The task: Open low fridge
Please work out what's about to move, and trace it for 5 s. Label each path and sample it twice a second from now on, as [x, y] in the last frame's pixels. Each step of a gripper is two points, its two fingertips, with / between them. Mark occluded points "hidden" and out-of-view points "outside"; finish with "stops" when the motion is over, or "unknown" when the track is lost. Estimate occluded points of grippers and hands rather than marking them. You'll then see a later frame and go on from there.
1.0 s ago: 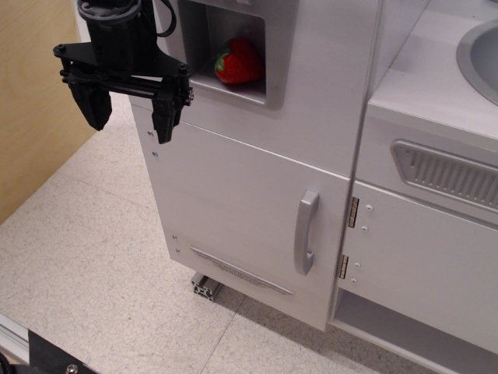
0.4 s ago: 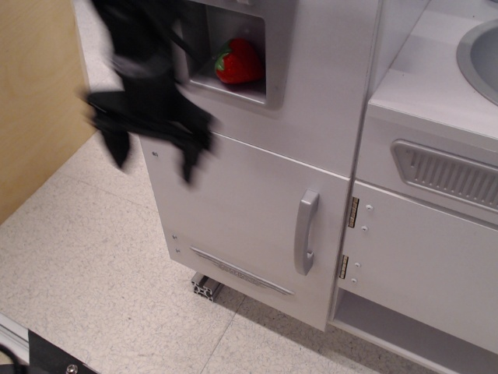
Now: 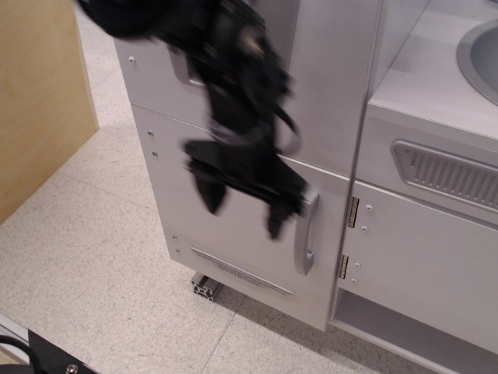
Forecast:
white lower fridge door: [245, 220] [245, 220] [245, 220] [246, 219] [242, 224] [224, 238] [205, 251] [205, 251] [205, 251] [179, 259] [135, 272]
black robot gripper: [213, 213]/[273, 238] [251, 215]/[309, 240] [265, 213]/[319, 237] [287, 218]/[311, 228] [282, 227]/[302, 235] [233, 215]/[270, 234] [183, 203]/[237, 233] [216, 215]/[270, 243] [250, 226]/[302, 252] [199, 245]/[245, 277] [135, 262]/[177, 300]

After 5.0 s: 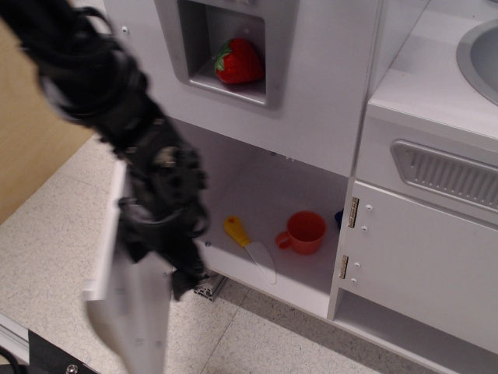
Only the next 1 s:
white lower fridge door: [135, 272] [102, 269] [96, 267]
black robot gripper: [135, 262]/[177, 300] [95, 258]/[135, 296] [86, 254]/[127, 292]

